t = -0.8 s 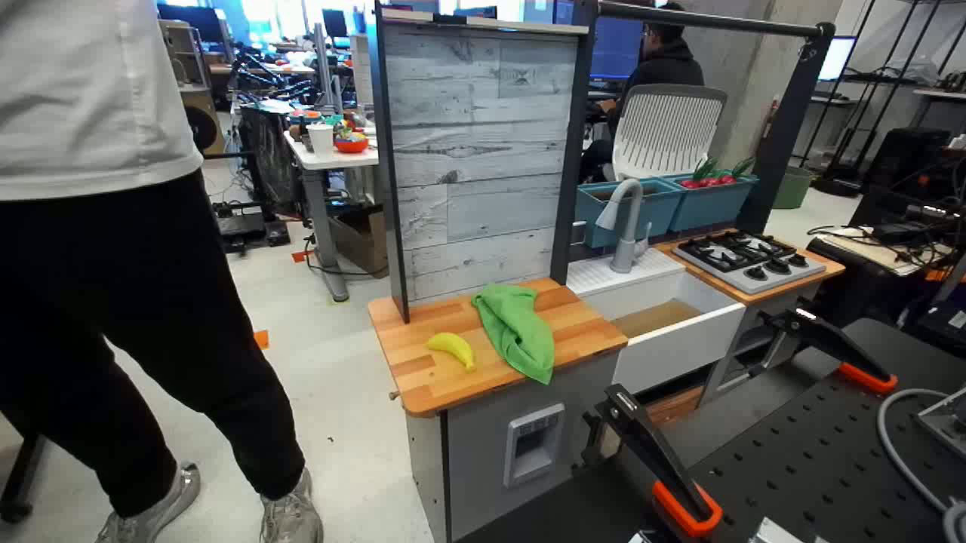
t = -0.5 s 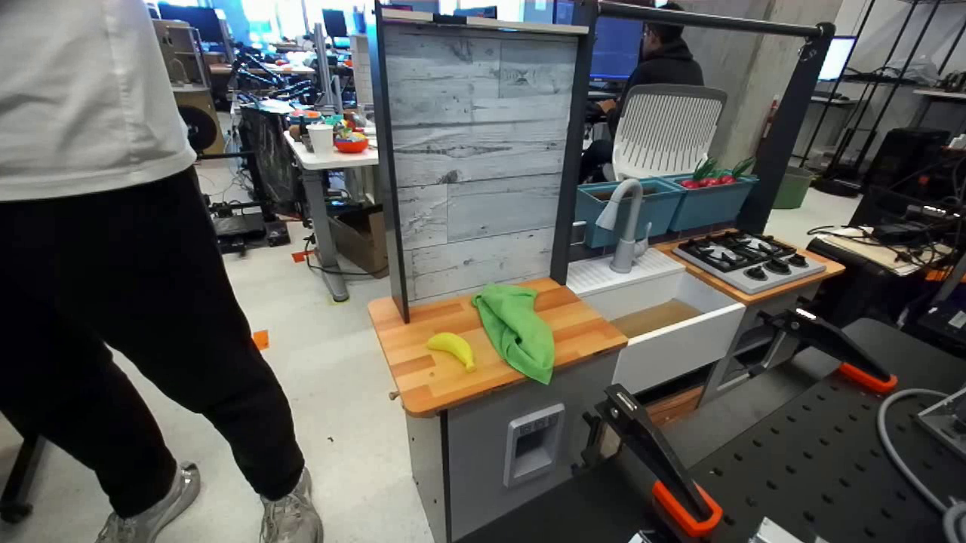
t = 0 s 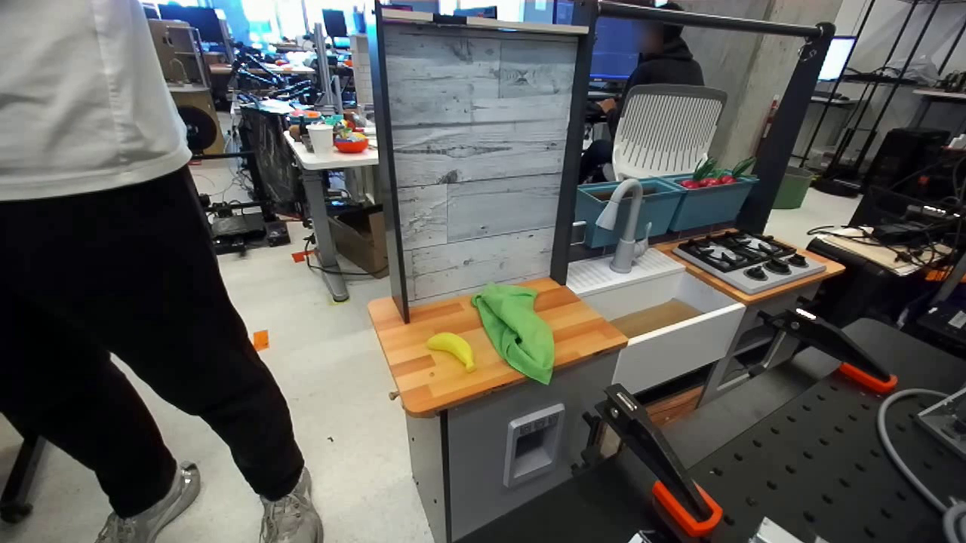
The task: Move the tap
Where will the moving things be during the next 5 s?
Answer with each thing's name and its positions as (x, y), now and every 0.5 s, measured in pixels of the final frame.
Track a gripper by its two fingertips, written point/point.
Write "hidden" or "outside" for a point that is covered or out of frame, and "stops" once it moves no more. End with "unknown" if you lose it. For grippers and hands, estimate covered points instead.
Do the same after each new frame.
gripper: outside outside (751, 31)/(690, 55) (722, 104)/(662, 113) (668, 155)/(613, 149) (674, 171)/(624, 159) (674, 184)/(628, 170) (656, 197)/(612, 182) (628, 202)/(599, 193) (631, 203)/(607, 195) (641, 196)/(607, 185)

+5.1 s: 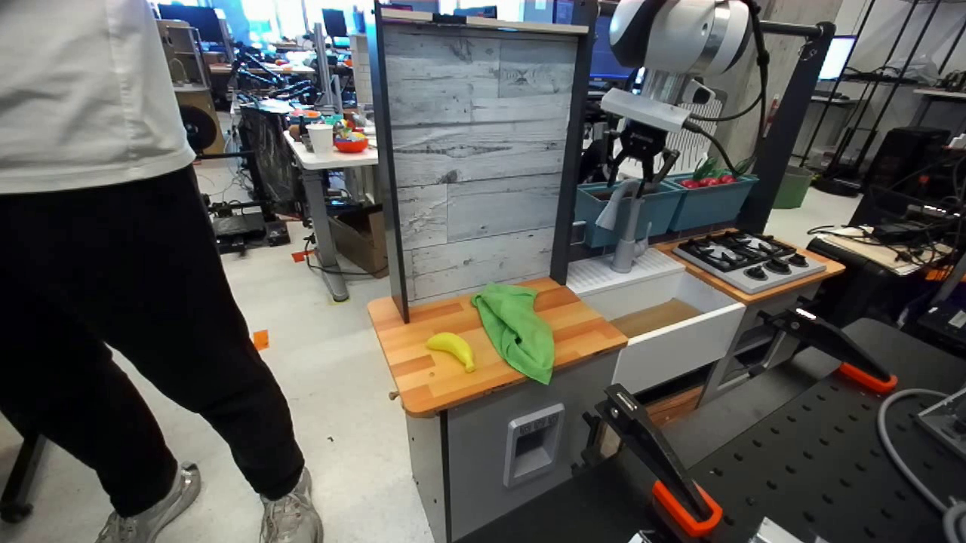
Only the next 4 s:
gripper: (638, 197)/(611, 188) (629, 200)/(618, 197) (633, 200)/(621, 197) (644, 201)/(632, 199) (658, 201)/(647, 201) (677, 201)/(648, 201) (682, 198)/(646, 200) (681, 190)/(644, 192) (689, 173)/(652, 174)

